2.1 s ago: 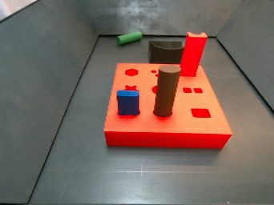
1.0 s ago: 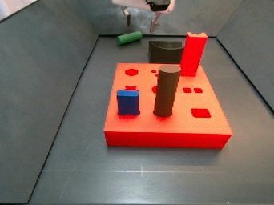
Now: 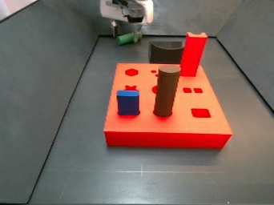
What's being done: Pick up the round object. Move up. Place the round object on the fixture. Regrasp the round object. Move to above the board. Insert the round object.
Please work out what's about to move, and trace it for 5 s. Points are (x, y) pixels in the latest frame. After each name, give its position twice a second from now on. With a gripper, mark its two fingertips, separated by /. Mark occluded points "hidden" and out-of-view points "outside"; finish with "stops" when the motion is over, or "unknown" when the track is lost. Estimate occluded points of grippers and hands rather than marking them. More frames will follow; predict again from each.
green cylinder: (129, 38) (125, 36) (126, 35) (127, 31) (128, 25) (128, 14) (128, 4) hidden hidden (151, 2) (165, 5)
red board with pegs: (165, 105) (165, 105) (165, 105) (165, 105) (146, 113) (118, 125) stops
gripper: (135, 42)/(117, 38) (129, 44)/(119, 41) (130, 42)/(122, 40) (131, 40)/(123, 38) (131, 32)/(123, 30) (132, 22)/(123, 21) (132, 10)/(123, 9) outside outside (159, 7)/(146, 8) (173, 13)/(159, 15)

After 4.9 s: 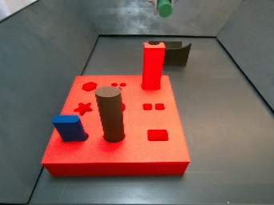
green cylinder: (164, 5) (168, 3) (172, 2) (173, 7) (172, 25) (171, 39) (171, 40) stops
gripper: (171, 13)/(157, 14) (178, 7)/(165, 8) (181, 5)/(168, 6) (181, 8)/(168, 9) (178, 32)/(166, 32) (176, 50)/(165, 49) (186, 41)/(160, 41) (191, 21)/(163, 20) (197, 3)/(165, 1) (197, 2)/outside (195, 2)/outside

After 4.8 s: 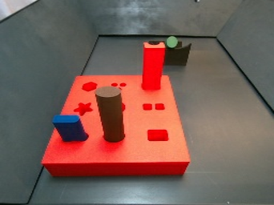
green cylinder: (171, 42) (171, 42) (171, 42) (171, 42) (171, 42) (171, 42) (171, 42) (171, 42) (171, 42) (174, 30) (182, 6)
gripper: (196, 2)/outside (194, 1)/outside outside outside outside (184, 16)/(157, 15) (182, 33)/(156, 34) (181, 45)/(156, 46) (176, 46)/(161, 46) (181, 31)/(170, 30) (188, 6)/(176, 3)

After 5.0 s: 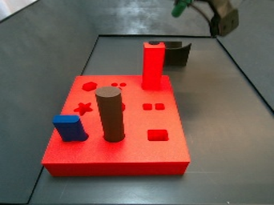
green cylinder: (182, 6) hidden hidden hidden hidden hidden hidden hidden (126, 16) (122, 44) (118, 72)
gripper: (188, 6)/(176, 3) outside outside outside outside outside outside outside outside (128, 39)/(106, 40) (132, 68)/(111, 68)

